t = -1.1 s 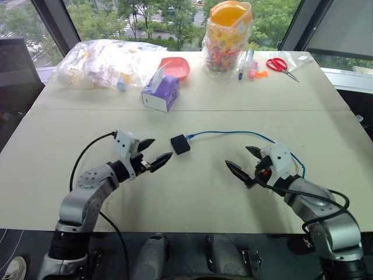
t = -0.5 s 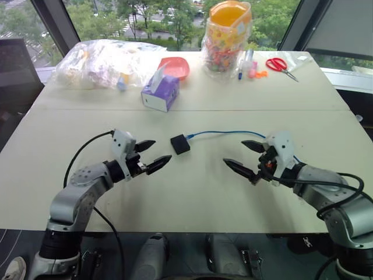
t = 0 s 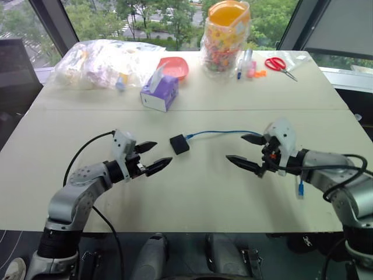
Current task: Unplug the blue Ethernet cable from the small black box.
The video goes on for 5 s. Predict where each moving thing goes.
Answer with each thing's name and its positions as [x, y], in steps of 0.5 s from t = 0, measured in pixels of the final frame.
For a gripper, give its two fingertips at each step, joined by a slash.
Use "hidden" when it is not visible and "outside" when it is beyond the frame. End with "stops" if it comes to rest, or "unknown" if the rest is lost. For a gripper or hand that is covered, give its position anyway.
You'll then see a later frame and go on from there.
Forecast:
small black box: [180, 144] [179, 144] [173, 143] [171, 143] [174, 138] [181, 130] [175, 128] [168, 132] [166, 138] [164, 143] [165, 144]
blue Ethernet cable: [262, 136] [262, 135] [255, 132] [251, 131] [254, 132] [259, 135] [258, 136] [254, 138] [251, 140] [249, 142] [250, 143]
left gripper: [157, 143]/[173, 157] [156, 135]/[170, 151] [151, 133]/[166, 149] [146, 133]/[162, 148] [146, 133]/[162, 148] [149, 134]/[164, 148] [168, 123]/[175, 138] [173, 124]/[176, 137] [171, 131]/[172, 140] [169, 136]/[169, 143] [171, 137]/[171, 144]
right gripper: [241, 136]/[226, 156] [213, 119]/[208, 141] [198, 119]/[194, 140] [187, 124]/[185, 143] [186, 125]/[184, 137] [191, 124]/[191, 127] [188, 119]/[188, 123] [186, 119]/[185, 130] [188, 120]/[186, 143] [188, 123]/[184, 146] [183, 133]/[179, 146]

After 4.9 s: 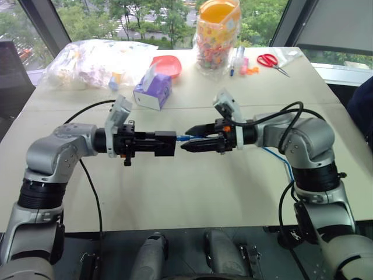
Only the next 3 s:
small black box: [165, 143] [167, 145] [166, 145] [165, 145] [165, 141] [181, 136] [185, 138]
blue Ethernet cable: [249, 143] [250, 144] [249, 144] [254, 144] [273, 142] [278, 136] [279, 135]
left gripper: [171, 136]/[171, 143] [173, 138]/[173, 145] [172, 138]/[172, 145] [171, 138]/[171, 145] [170, 135]/[170, 142] [185, 130]/[187, 138] [188, 133]/[191, 141]
right gripper: [184, 133]/[180, 146] [179, 134]/[175, 146] [178, 139]/[177, 142] [183, 140]/[183, 143] [207, 138]/[207, 141] [216, 128]/[212, 132] [234, 131]/[216, 141]

